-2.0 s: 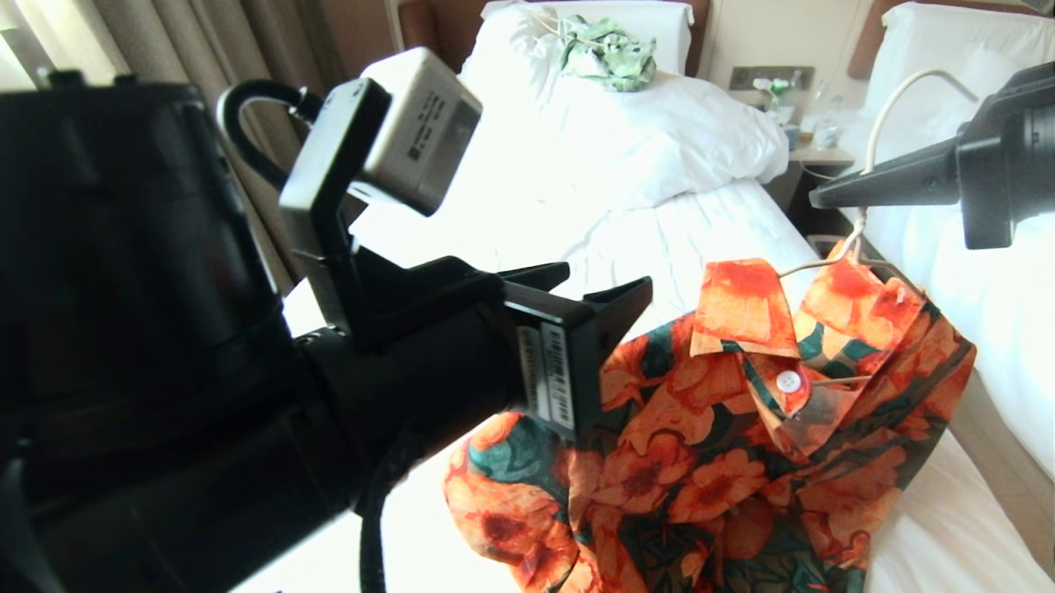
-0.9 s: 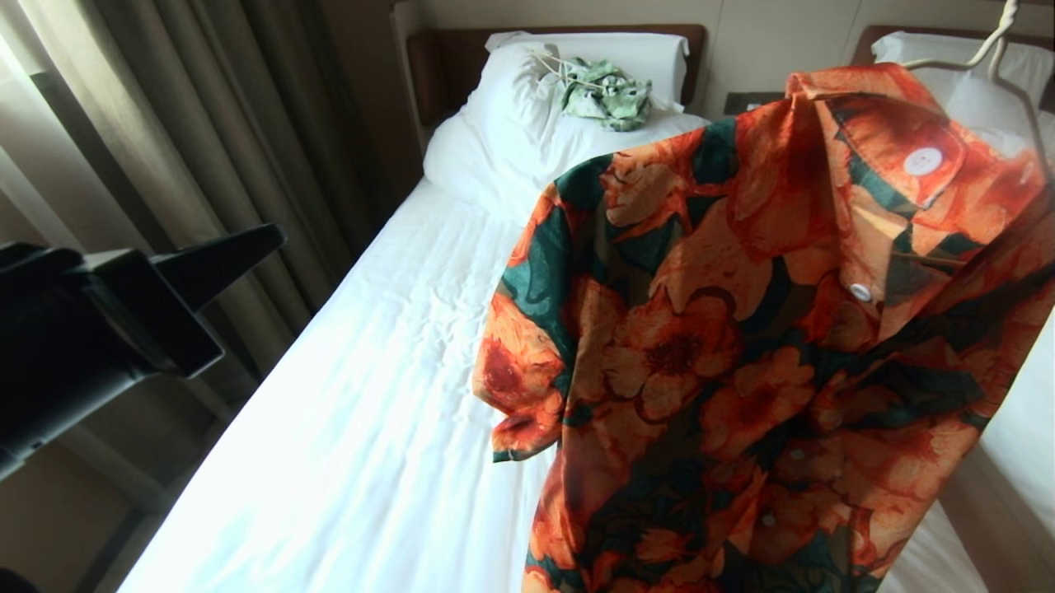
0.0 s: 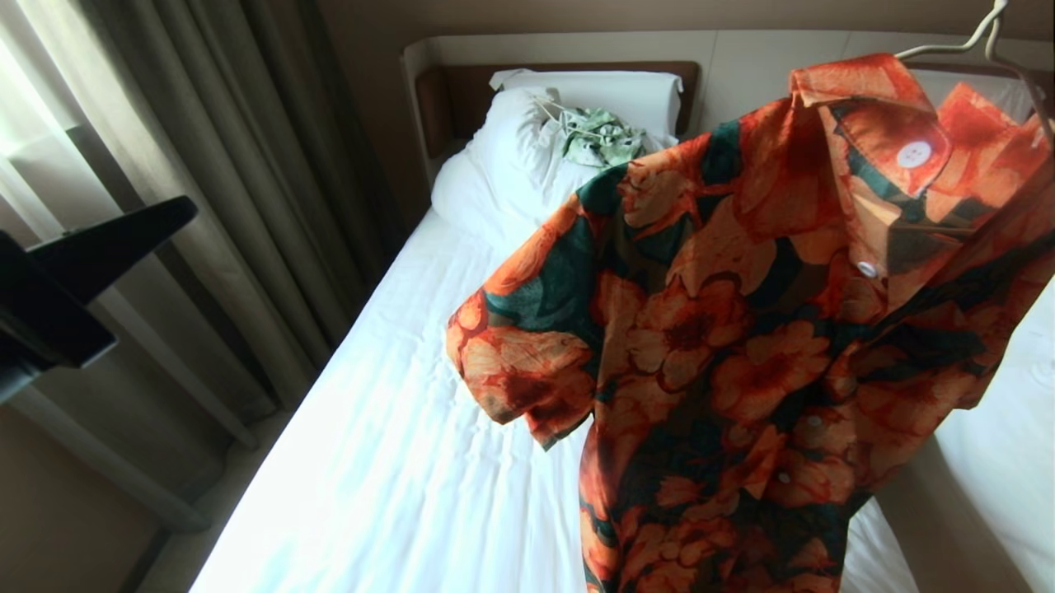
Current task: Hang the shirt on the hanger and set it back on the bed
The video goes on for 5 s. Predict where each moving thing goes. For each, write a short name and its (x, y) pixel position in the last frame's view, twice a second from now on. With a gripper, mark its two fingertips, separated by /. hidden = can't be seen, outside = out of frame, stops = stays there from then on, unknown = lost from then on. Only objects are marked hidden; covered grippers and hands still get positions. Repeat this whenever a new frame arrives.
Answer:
orange floral shirt: (768, 321) (766, 314) (771, 306) (768, 308) (760, 306) (745, 297) (740, 302) stops
cream wire hanger: (923, 135) (923, 134) (933, 129) (901, 129) (875, 124) (860, 114) (851, 125) (846, 130) stops
robot's left gripper: (186, 211)/(187, 210) (172, 202)/(174, 201) (170, 203)/(172, 203) (273, 234)/(275, 234) (406, 243)/(461, 248) (425, 245)/(502, 255) (447, 251)/(530, 266) (478, 257)/(565, 278) (493, 258)/(578, 278) (521, 269)/(554, 277) (523, 270)/(525, 270)

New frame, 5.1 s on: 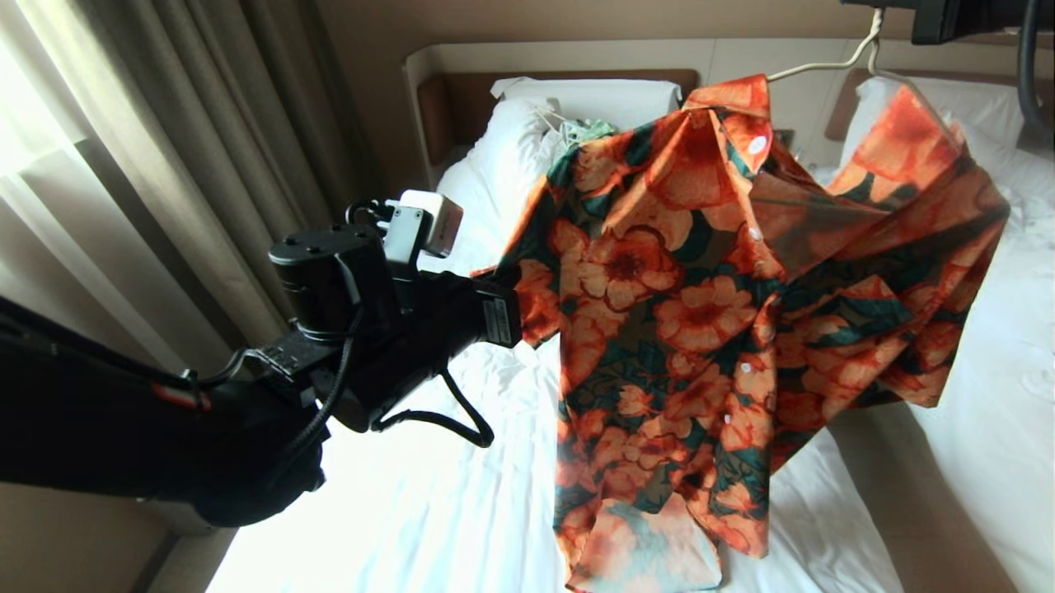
orange floral shirt: (732, 306) (744, 298) (748, 294) (735, 294) (740, 297) (746, 297) (752, 294) (747, 297) (739, 303) (732, 309) (730, 308)
cream wire hanger: (841, 129) (848, 123) (851, 119) (846, 121) (848, 125) (853, 123) (865, 116) (859, 121) (845, 133) (830, 147) (826, 148)
robot's left gripper: (512, 272)/(514, 272) (504, 290)/(505, 290) (501, 317)/(502, 318) (502, 291)/(503, 292) (481, 282)/(510, 289) (451, 264)/(507, 278) (575, 201)/(577, 201) (648, 182)/(651, 182) (703, 196)/(706, 197) (707, 188)/(710, 188) (705, 154)/(708, 154)

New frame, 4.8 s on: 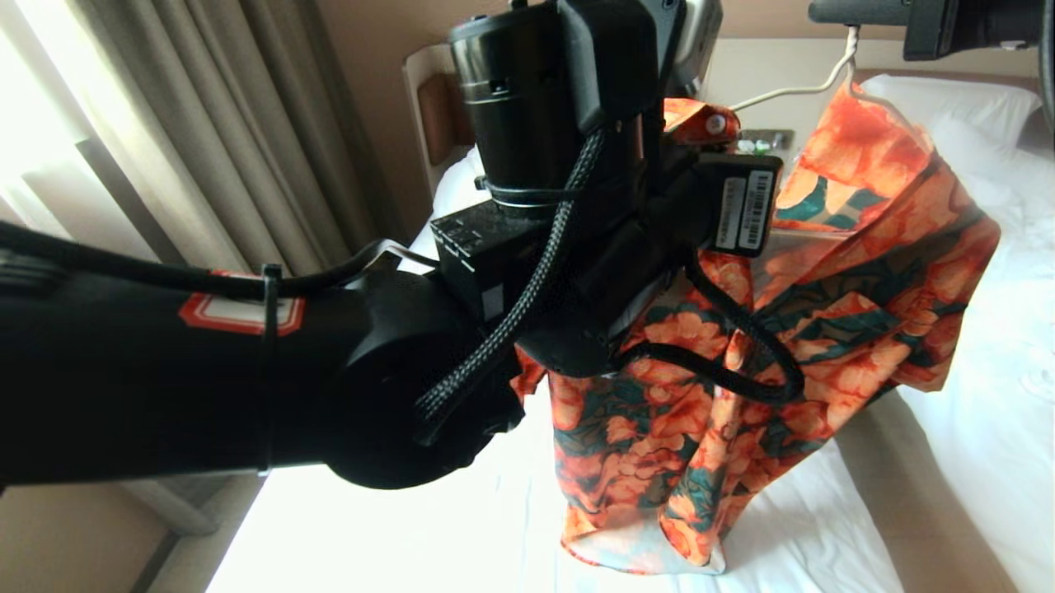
orange floral shirt: (727, 313) (727, 307) (722, 267) (725, 230) (733, 208) (741, 186) (756, 184) (751, 179) (757, 185) (730, 219) (689, 263)
cream wire hanger: (821, 155) (824, 143) (813, 80) (815, 34) (828, 18) (840, 1) (854, 0) (851, 0) (855, 0) (806, 41) (736, 96)
robot's left gripper: (709, 156)/(712, 157) (711, 152)/(713, 152) (669, 203)/(671, 203) (458, 294)/(460, 294) (315, 316)/(317, 317) (268, 326)/(269, 326) (250, 322)/(251, 322) (243, 317)/(245, 317) (249, 314)/(251, 314) (304, 258)/(306, 258) (430, 238)/(432, 239)

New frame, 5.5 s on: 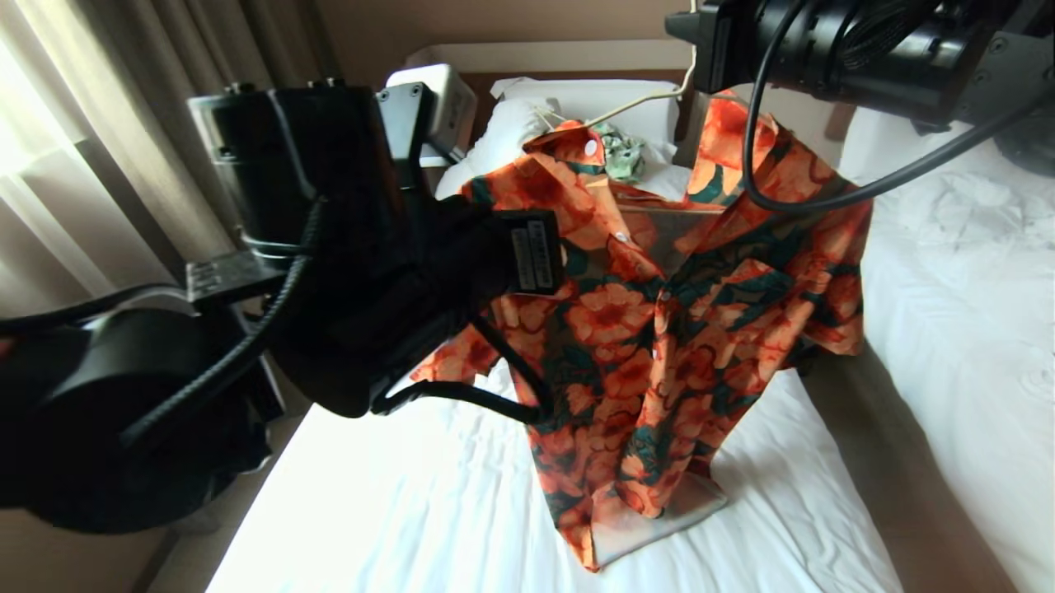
orange floral shirt: (651, 303) (636, 322) (625, 332) (624, 339) (612, 329) (599, 319) (595, 332) (602, 351) (598, 370) (579, 390) (559, 405)
cream wire hanger: (671, 148) (651, 170) (628, 185) (639, 191) (637, 188) (635, 185) (628, 200) (615, 223) (596, 248) (574, 270) (559, 281)
robot's left gripper: (531, 215)/(536, 215) (559, 220)/(628, 223) (537, 224)/(622, 234) (542, 211)/(583, 217) (526, 210)/(528, 210) (422, 179)/(424, 179) (371, 214)/(373, 214) (396, 271)/(412, 272) (373, 314)/(426, 319) (305, 340)/(307, 340) (292, 348)/(293, 348)
robot's right gripper: (664, 13)/(667, 12) (637, 51)/(641, 50) (608, 70)/(611, 69) (632, 66)/(635, 65) (662, 42)/(665, 42) (667, 56)/(670, 54) (650, 87)/(653, 86) (620, 124)/(623, 123) (589, 165)/(591, 164) (574, 179)/(576, 179) (566, 223)/(569, 223)

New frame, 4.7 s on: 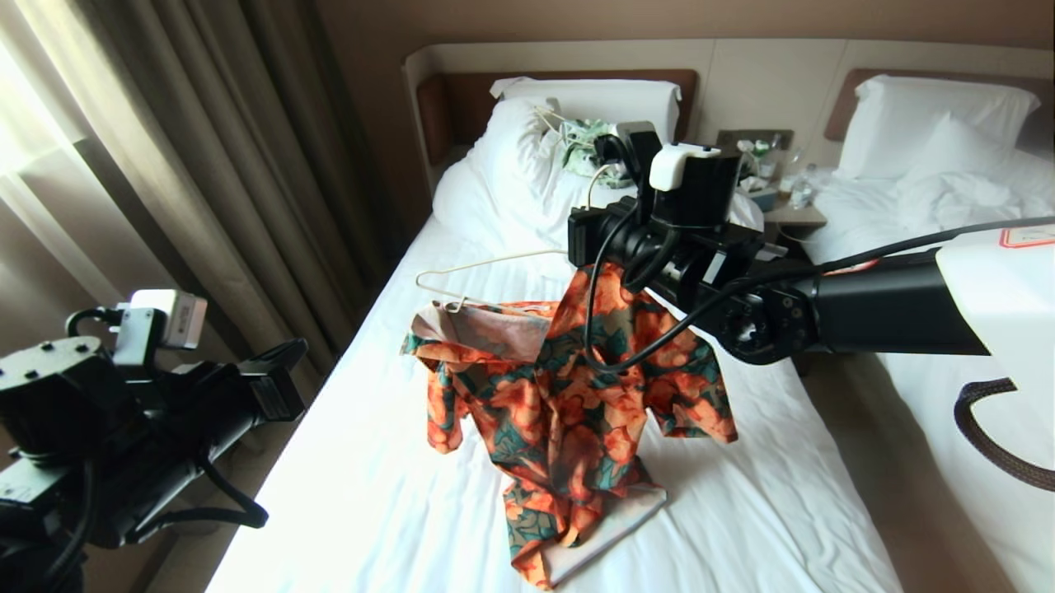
orange floral shirt: (567, 400) (552, 409) (555, 407) (561, 408) (568, 402) (572, 397) (571, 398) (552, 394) (545, 391) (555, 424) (556, 458)
robot's left gripper: (295, 347)/(296, 347) (289, 348)/(291, 348) (295, 342)/(296, 342) (389, 330)/(395, 331) (399, 312)/(448, 324) (412, 300)/(471, 315) (435, 302)/(438, 303) (395, 288)/(396, 288) (387, 292)/(389, 292) (375, 315)/(416, 321) (368, 368)/(426, 378)
robot's right gripper: (570, 203)/(572, 203) (569, 225)/(571, 226) (577, 204)/(580, 205) (568, 206)/(571, 206) (585, 186)/(588, 186) (584, 185)/(586, 185) (584, 186)/(586, 186) (585, 192)/(587, 193) (589, 190)/(591, 190) (583, 205)/(585, 205) (569, 206)/(572, 206)

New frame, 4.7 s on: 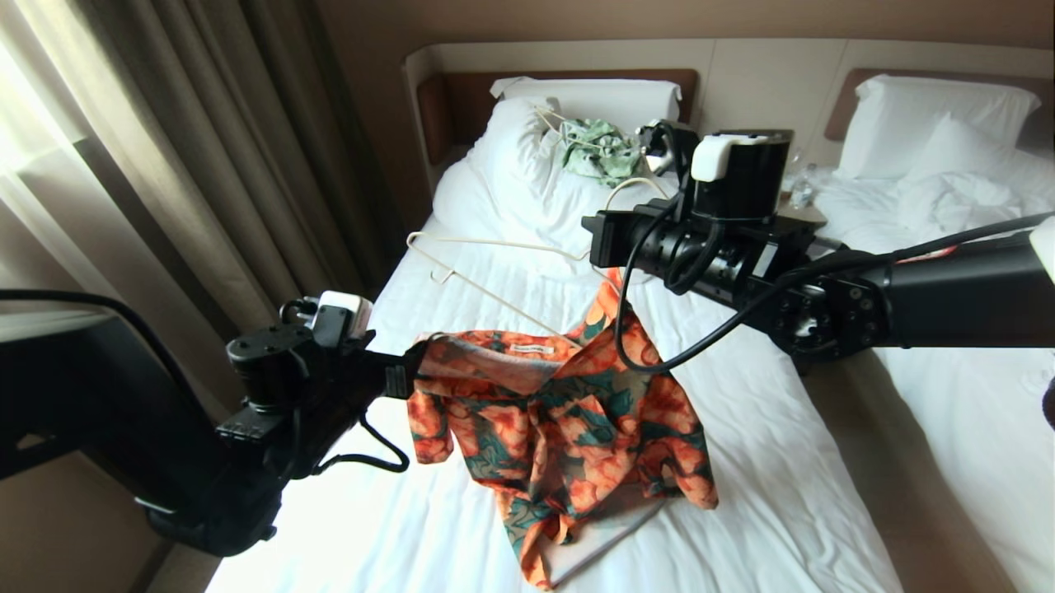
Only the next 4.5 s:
orange floral shirt: (559, 435) (554, 469) (551, 499) stops
cream wire hanger: (560, 290) (555, 297) (558, 314) (609, 392) (661, 469) (642, 488) (622, 506) stops
robot's left gripper: (369, 335)/(419, 343) (380, 373)/(440, 384) (393, 379)/(446, 388) (375, 427)/(377, 427) (355, 422)/(357, 422) (354, 423)/(355, 423) (357, 426)/(358, 426) (326, 404)/(328, 404) (283, 385)/(284, 385) (154, 360)/(156, 360)
robot's right gripper: (579, 214)/(582, 214) (561, 207)/(563, 208) (556, 230)/(558, 231) (583, 297)/(585, 297) (607, 396)/(609, 395) (582, 431)/(584, 429) (560, 440)/(589, 421) (595, 456)/(626, 436) (682, 412)/(683, 412) (876, 360)/(878, 360)

